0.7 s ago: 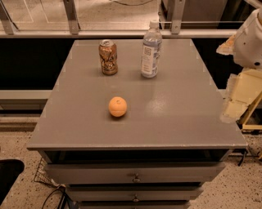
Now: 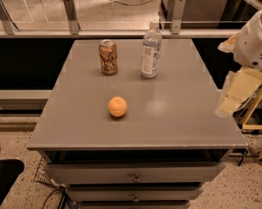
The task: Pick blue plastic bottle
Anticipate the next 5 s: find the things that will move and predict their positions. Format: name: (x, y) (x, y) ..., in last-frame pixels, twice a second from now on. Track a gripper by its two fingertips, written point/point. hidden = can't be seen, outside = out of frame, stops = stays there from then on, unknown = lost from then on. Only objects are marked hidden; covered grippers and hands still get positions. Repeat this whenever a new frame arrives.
robot gripper: (219, 114)/(219, 49) (201, 96)/(211, 41) (183, 78)/(204, 34) (169, 65)/(198, 29) (163, 62)/(193, 27) (158, 62)/(187, 31) (152, 62)/(181, 36) (148, 62)/(177, 36) (145, 62)/(173, 37) (142, 60)/(168, 37) (142, 56)/(160, 40)

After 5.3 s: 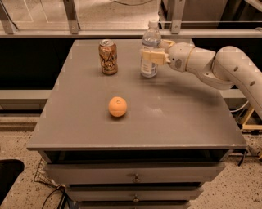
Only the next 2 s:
clear blue plastic bottle: (151, 51) (150, 51) (149, 51) (148, 43) (147, 35)
robot gripper: (142, 53)/(156, 41) (141, 53)/(154, 42) (140, 53)/(153, 42) (138, 47)/(152, 34) (137, 40)/(151, 25)

